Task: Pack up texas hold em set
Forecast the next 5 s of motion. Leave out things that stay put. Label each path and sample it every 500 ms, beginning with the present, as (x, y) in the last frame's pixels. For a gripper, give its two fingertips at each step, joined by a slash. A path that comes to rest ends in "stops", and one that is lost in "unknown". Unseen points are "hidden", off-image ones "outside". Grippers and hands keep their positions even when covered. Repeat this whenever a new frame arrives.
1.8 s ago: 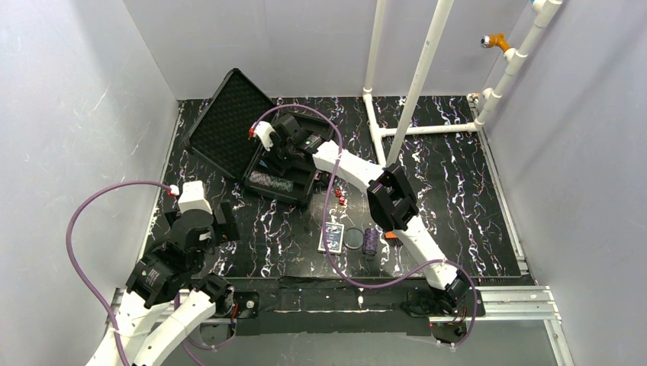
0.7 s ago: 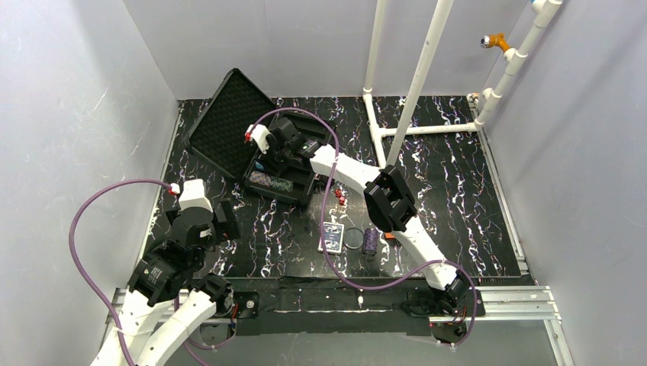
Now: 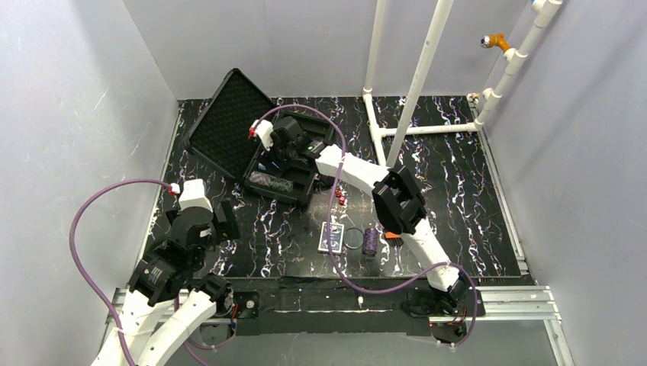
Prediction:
robot's right gripper: (266, 169)/(276, 153) (279, 160)/(281, 158) (284, 166)/(284, 166) (277, 168)/(277, 168) (275, 171)/(276, 170) (276, 153)/(286, 143) (320, 168)/(346, 151) (349, 186)/(378, 178) (360, 217)/(390, 216) (365, 233)/(394, 235) (365, 235)/(388, 237)

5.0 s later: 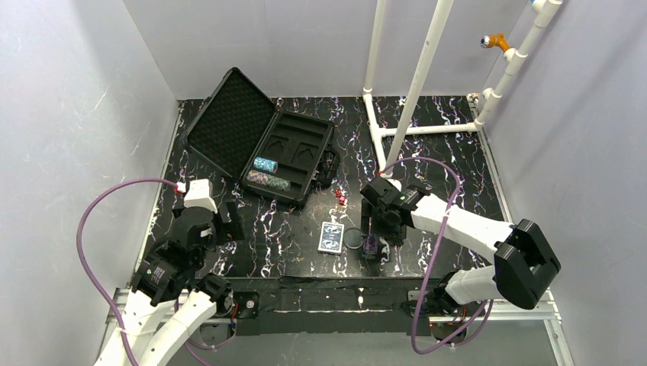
robot's right gripper: (365, 235)/(390, 238) (363, 236)/(383, 238) (363, 239)/(381, 240) (365, 239)/(379, 240) (367, 238)/(381, 238) (360, 213)/(374, 210) (343, 183)/(355, 175) (306, 162)/(314, 151) (292, 167)/(297, 155) (290, 174)/(293, 162) (287, 176)/(290, 164)

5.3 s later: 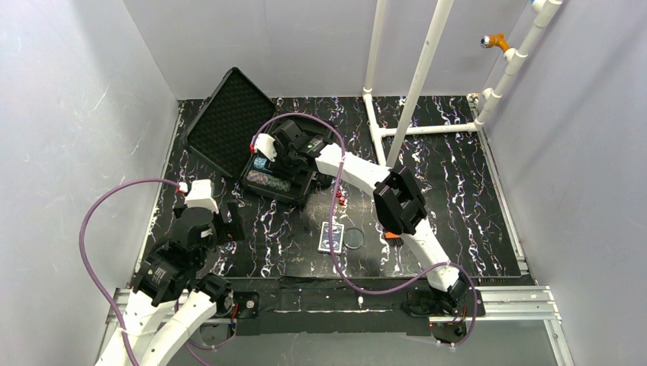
robot's right gripper: (282, 175)/(285, 163) (274, 164)/(283, 145) (287, 152)/(300, 137) (303, 164)/(311, 156) (308, 170)/(309, 170) (306, 182)/(306, 182) (299, 182)/(299, 182) (292, 178)/(292, 177) (287, 175)/(289, 173) (287, 160)/(304, 149) (318, 138)/(336, 136)

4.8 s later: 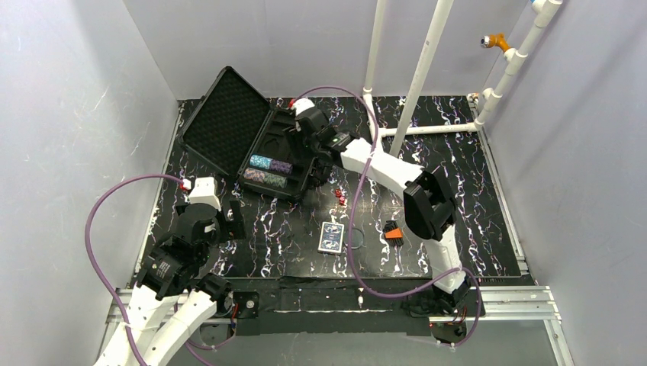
black poker case: (255, 138) (255, 138) (255, 138) (255, 138) (254, 138) (250, 141) (237, 152) stops
light blue chip stack: (261, 162) (261, 162) (261, 162) (261, 162) (260, 163) (255, 166) (240, 178) (240, 178) hidden hidden hidden
purple chip stack: (281, 167) (281, 167) (281, 167) (281, 167) (280, 168) (276, 171) (259, 186) stops
red chip stack: (255, 175) (255, 175) (255, 175) (255, 175) (253, 176) (248, 178) (231, 191) (231, 191) hidden hidden hidden
green chip stack: (276, 181) (276, 181) (276, 181) (276, 181) (275, 182) (270, 185) (251, 200) stops
robot's left gripper: (214, 216)/(246, 215) (214, 216)/(246, 215) (214, 215)/(246, 214) (213, 215)/(246, 214) (212, 215)/(245, 214) (213, 215)/(245, 214) (213, 215)/(245, 214) (214, 215)/(246, 214) (216, 215)/(248, 215) (240, 201)/(270, 203) (274, 178)/(300, 183)
robot's right gripper: (294, 151)/(313, 143) (315, 142)/(332, 141) (313, 142)/(325, 142) (313, 146)/(326, 146) (313, 147)/(325, 148) (307, 157)/(319, 157) (294, 182)/(306, 181) (316, 212)/(327, 210) (317, 206)/(331, 202) (321, 183)/(345, 175) (340, 183)/(369, 177)

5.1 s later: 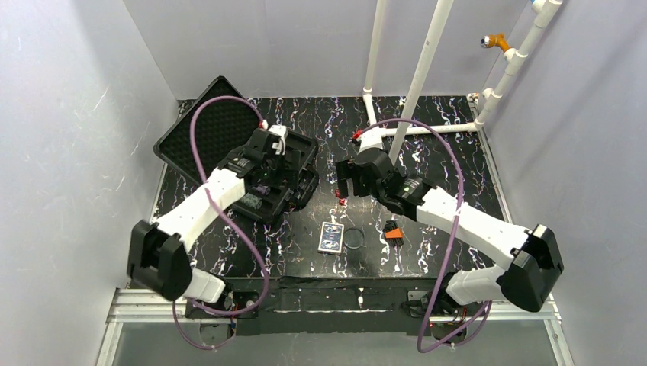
black poker case: (237, 152) (237, 152) (238, 152) (250, 158) (256, 161) stops
purple chip stack: (259, 186) (259, 186) (260, 187) (264, 197) (267, 200) hidden (267, 200) stops
green chip stack: (251, 200) (251, 200) (251, 201) (254, 211) (256, 213) (256, 213) hidden (256, 213) stops
robot's left gripper: (271, 177)/(298, 182) (286, 181)/(300, 185) (292, 184)/(299, 186) (300, 200)/(307, 203) (296, 193)/(318, 200) (296, 204)/(321, 213) (307, 226)/(332, 235) (312, 237)/(337, 247) (321, 240)/(345, 251) stops
robot's right gripper: (339, 183)/(368, 176) (342, 185)/(371, 179) (342, 186)/(371, 180) (345, 187)/(375, 181) (347, 186)/(377, 180) (357, 180)/(387, 175) (361, 178)/(391, 173) stops

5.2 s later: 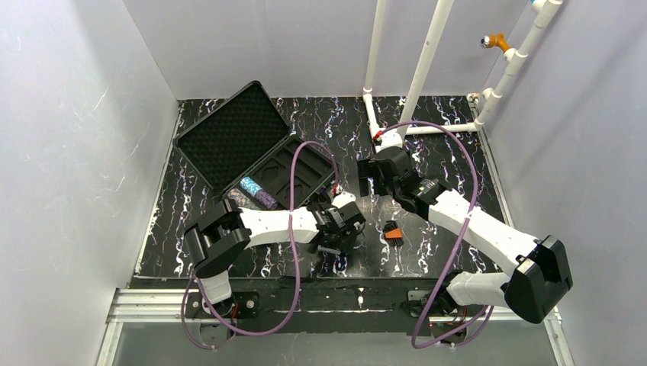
blue card deck: (333, 238) (335, 238) (331, 236) (328, 235) hidden hidden (275, 177) (268, 172) stops
robot's left gripper: (323, 238)/(345, 247) (327, 238)/(344, 244) (325, 238)/(342, 246) (318, 232)/(335, 242) (311, 213)/(327, 227) (275, 176)/(292, 186) (269, 171)/(283, 182) (262, 164)/(274, 177) (261, 163)/(272, 176) (263, 165)/(274, 178) (257, 159)/(275, 179)

